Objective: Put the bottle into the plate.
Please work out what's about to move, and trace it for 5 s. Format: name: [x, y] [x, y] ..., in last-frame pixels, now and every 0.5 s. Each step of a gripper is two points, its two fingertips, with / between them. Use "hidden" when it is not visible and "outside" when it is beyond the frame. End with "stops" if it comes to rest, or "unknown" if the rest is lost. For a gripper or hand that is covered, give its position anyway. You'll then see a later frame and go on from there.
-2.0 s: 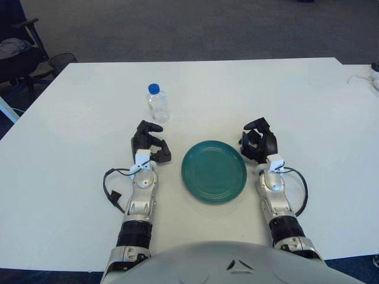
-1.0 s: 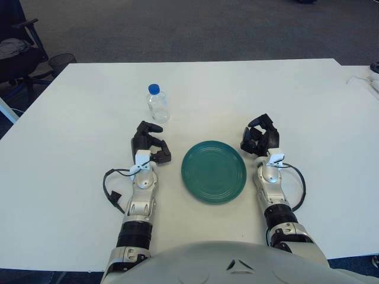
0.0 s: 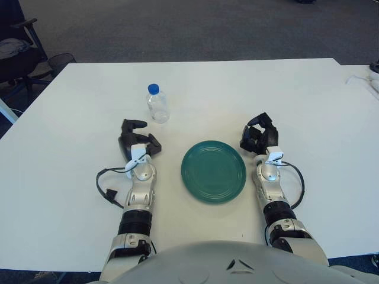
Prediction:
left gripper: [150, 134]/[146, 124] [130, 125]/[126, 119] [126, 120]/[122, 117] [133, 118]/[129, 115] [157, 119]/[146, 113] [166, 125]/[143, 110] [166, 129]/[134, 109] [167, 131]/[131, 110] [169, 126]/[132, 108] [171, 118]/[134, 102] [172, 118]/[134, 102]

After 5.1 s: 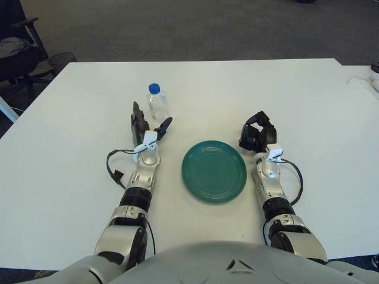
clear plastic bottle with blue cap: [158, 105] [158, 105] [158, 105] [158, 105] [158, 105] [158, 105] [158, 105] [158, 105] [163, 103] [170, 102] [172, 102]
left gripper: [172, 118]/[134, 102] [173, 112]/[136, 96] [175, 109]/[137, 92] [174, 108]/[137, 93] [173, 106]/[136, 92] [172, 105]/[135, 93] [170, 105]/[134, 93] [171, 106]/[135, 94] [178, 108]/[148, 93] [185, 112]/[158, 92] [186, 113]/[162, 93]

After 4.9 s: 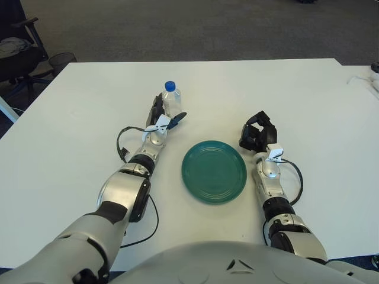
clear plastic bottle with blue cap: [172, 102] [172, 102] [172, 102] [173, 102] [184, 102] [196, 103] [197, 103] [197, 103] [195, 95] [194, 82] [194, 68]
left gripper: [186, 113]/[162, 93] [186, 112]/[163, 93] [184, 111]/[164, 94] [182, 108]/[166, 97] [192, 107]/[177, 98] [204, 108]/[190, 99] [205, 107]/[192, 99] [204, 106]/[193, 100] [202, 98]/[192, 93] [200, 86]/[189, 79] [199, 74]/[185, 64]

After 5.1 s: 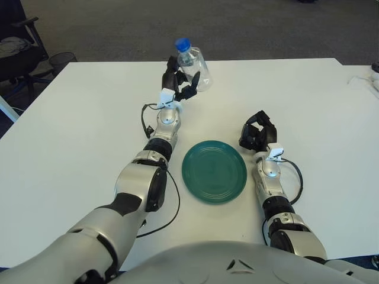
clear plastic bottle with blue cap: [194, 66] [207, 76] [210, 106] [210, 123] [210, 139] [214, 153] [214, 162] [214, 165] [216, 167] [220, 169] [223, 171]
left gripper: [199, 72]/[184, 61] [211, 87]/[198, 60] [208, 119]/[209, 88] [205, 137]/[214, 108] [203, 151]/[214, 128] [206, 163]/[219, 143] [204, 169]/[220, 153] [202, 168]/[221, 154] [201, 170]/[225, 153] [198, 172]/[231, 149] [196, 174]/[236, 146]

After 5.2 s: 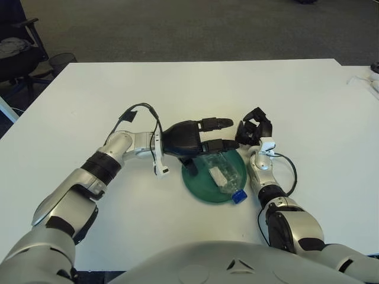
left gripper: [195, 175]/[239, 145] [195, 173]/[240, 142] [195, 171]/[240, 138] [191, 160]/[235, 125] [196, 144]/[223, 86] [177, 111]/[190, 74] [157, 78]/[156, 61] [152, 92]/[149, 73] [157, 108]/[158, 96] [166, 117]/[166, 111] [169, 121]/[168, 116]

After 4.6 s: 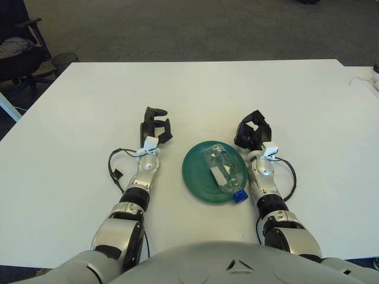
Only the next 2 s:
left gripper: [168, 119]/[167, 113] [169, 121]/[168, 117] [168, 121]/[167, 117] [171, 123]/[170, 119] [178, 132]/[179, 127]

